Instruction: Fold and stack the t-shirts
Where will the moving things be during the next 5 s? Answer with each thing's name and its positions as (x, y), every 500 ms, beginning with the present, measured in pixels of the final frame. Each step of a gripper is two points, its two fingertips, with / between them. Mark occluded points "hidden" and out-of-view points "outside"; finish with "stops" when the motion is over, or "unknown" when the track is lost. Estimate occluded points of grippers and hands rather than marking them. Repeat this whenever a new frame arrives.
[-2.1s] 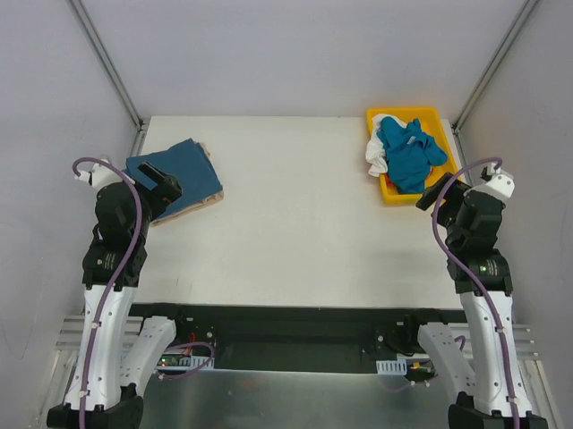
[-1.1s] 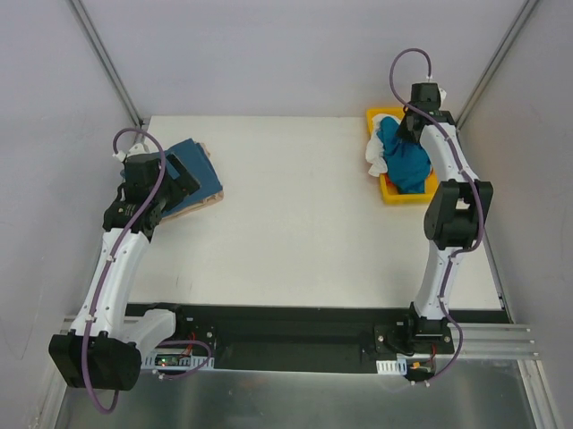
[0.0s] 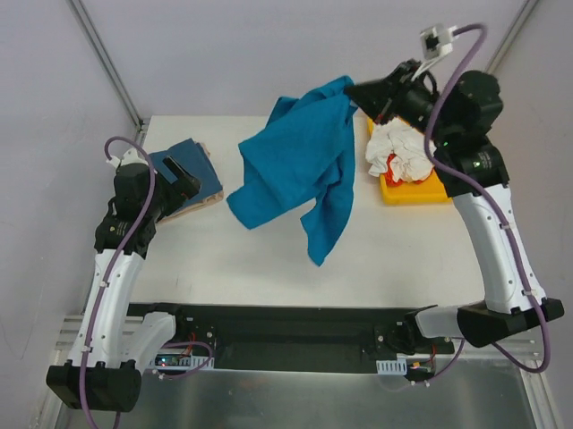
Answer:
teal t-shirt: (304, 161) (318, 222) (318, 222) (318, 222) (318, 222) (317, 222) (314, 224) (315, 218) (296, 205) (281, 222) (277, 238)
robot's left gripper: (172, 199)/(198, 180) (191, 221)/(215, 202) (223, 246)/(247, 229) (250, 203)/(273, 190) (270, 199)/(288, 192) (282, 195)/(283, 195) (265, 197)/(266, 197) (246, 154)/(247, 154) (181, 136)/(182, 136) (90, 150)/(91, 151) (112, 70)/(113, 71)
robot's right gripper: (348, 87)/(348, 87) (364, 186)/(396, 188) (333, 255)/(362, 255) (328, 264)/(354, 262) (331, 263)/(353, 262) (334, 261)/(351, 260) (339, 254)/(340, 254) (374, 197)/(375, 197) (418, 163)/(418, 163) (498, 159)/(498, 158) (474, 115)/(474, 114)

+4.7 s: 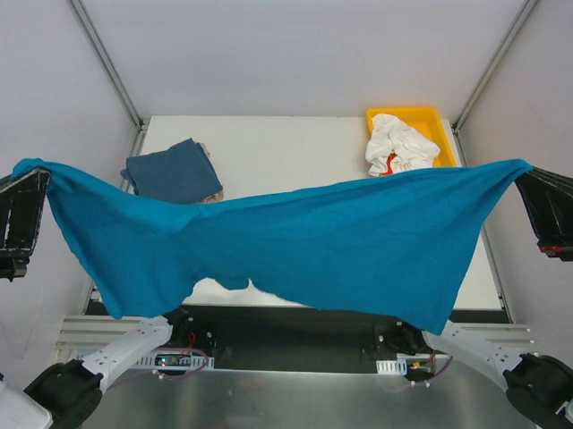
teal t-shirt: (286, 244) (269, 232) (285, 250) (286, 252) (286, 253) (289, 248) (296, 236) (299, 229) stops
yellow plastic bin: (415, 156) (415, 156) (415, 156) (415, 156) (415, 156) (423, 156) (434, 155) stops
white t-shirt: (401, 148) (401, 148) (402, 148) (403, 148) (403, 147) (410, 149) (422, 149) (427, 147) stops
robot's left gripper: (44, 156)/(45, 157) (198, 66)/(214, 65) (217, 151)/(249, 152) (221, 196)/(251, 193) (234, 203)/(262, 201) (250, 192)/(277, 190) (265, 180)/(290, 177) (271, 166)/(295, 165) (257, 150)/(283, 149) (246, 165)/(270, 162) (249, 157)/(273, 153)
robot's right gripper: (514, 161)/(514, 161) (399, 118)/(401, 118) (358, 171)/(390, 169) (345, 204)/(375, 206) (341, 198)/(368, 201) (358, 195)/(384, 200) (366, 181)/(390, 188) (368, 171)/(393, 177) (360, 185)/(387, 187) (315, 243)/(342, 239) (324, 247)/(352, 243)

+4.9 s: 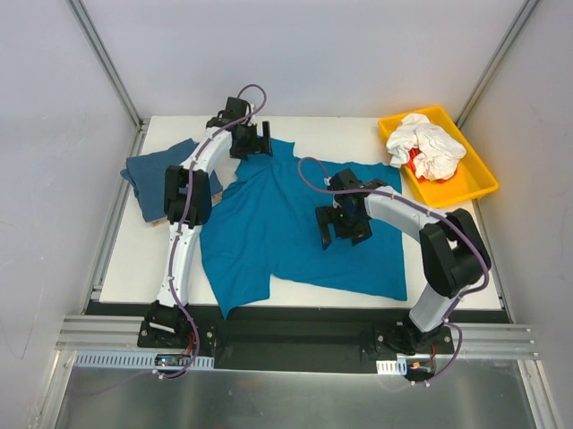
robot's left gripper: (249, 158)/(273, 155) (244, 147)/(266, 138) (241, 139)/(264, 131) (246, 133)/(273, 128) (241, 157)/(268, 153) (230, 188)/(258, 181) (219, 274)/(248, 263) (228, 314)/(243, 310) (241, 310)/(243, 309) (246, 302)/(247, 302) (241, 302)/(242, 302)
robot's right gripper: (324, 248)/(352, 244) (332, 237)/(360, 234) (343, 229)/(373, 229) (345, 225)/(374, 227) (357, 220)/(384, 225) (367, 211)/(394, 219) (368, 198)/(396, 205) (368, 218)/(396, 226) (371, 223)/(399, 231) (389, 239)/(417, 254) (394, 268)/(417, 291)

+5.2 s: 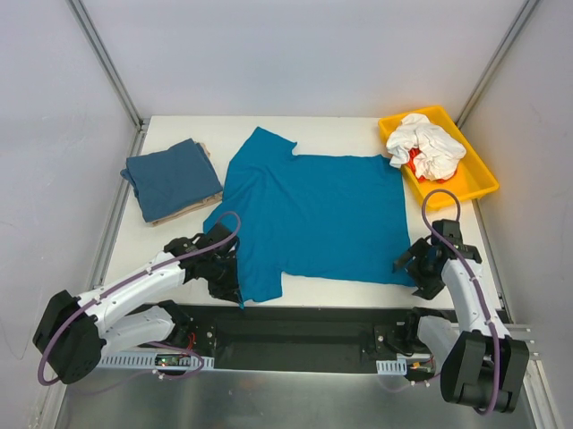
teal t-shirt: (304, 218) (304, 218) (305, 216) (305, 210) (304, 202) (305, 194) (305, 193) (305, 193) (305, 193) (305, 193) (306, 220)
robot's left gripper: (240, 300)/(241, 300) (237, 299)/(238, 299) (238, 293)/(239, 292) (242, 257)/(243, 257) (245, 219)/(246, 219) (247, 192)/(248, 192) (241, 182)/(242, 181) (231, 180)/(251, 176) (227, 203)/(256, 195) (235, 221)/(261, 212) (227, 261)/(254, 249)
robot's right gripper: (395, 272)/(414, 292) (400, 277)/(410, 287) (408, 281)/(408, 281) (408, 255)/(408, 256) (409, 226)/(409, 226) (409, 211)/(409, 211) (406, 206)/(406, 206) (398, 195)/(409, 202) (374, 204)/(399, 217) (361, 218)/(386, 229) (367, 243)/(391, 258)

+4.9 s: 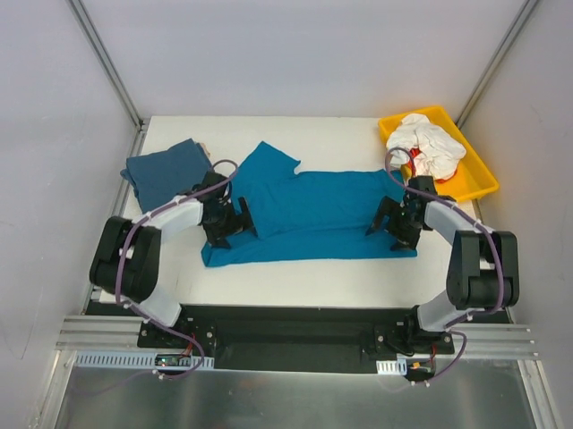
teal t-shirt: (306, 214) (305, 239) (304, 246) stops
robot's left gripper: (229, 246)/(256, 235) (226, 285)/(252, 270) (242, 270)/(260, 263) (249, 269)/(257, 266) (255, 263)/(255, 263) (258, 258)/(258, 258) (268, 244)/(269, 244) (268, 233)/(288, 231) (247, 251)/(275, 248) (249, 264)/(277, 258) (256, 242)/(284, 235)
robot's right gripper: (367, 234)/(391, 248) (369, 265)/(395, 280) (374, 256)/(401, 270) (376, 259)/(403, 272) (378, 259)/(405, 272) (377, 260)/(405, 272) (377, 259)/(405, 270) (375, 256)/(402, 266) (370, 252)/(399, 259) stops

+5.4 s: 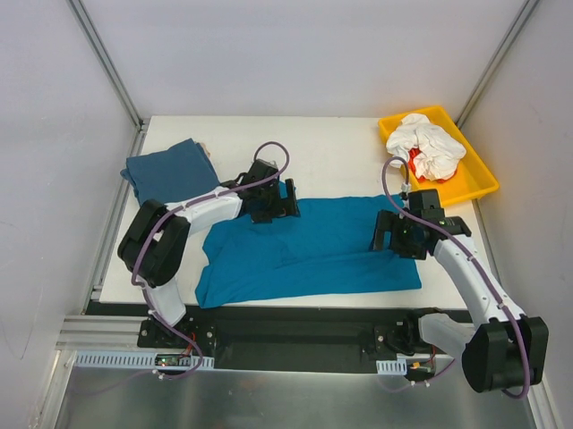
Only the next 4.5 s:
robot's left gripper: (272, 220)/(300, 214) (257, 183)/(287, 178) (245, 153)/(273, 150) (248, 168)/(263, 168) (256, 170)/(257, 170) (253, 175)/(253, 175) (251, 175)/(251, 175) (252, 180)/(253, 180) stops
robot's right gripper: (370, 249)/(399, 255) (370, 230)/(400, 237) (369, 227)/(399, 234) (371, 228)/(401, 236) (376, 231)/(406, 239) (380, 200)/(408, 210) (386, 188)/(411, 197) (386, 195)/(411, 203) (395, 202)/(403, 204) (397, 200)/(397, 200)

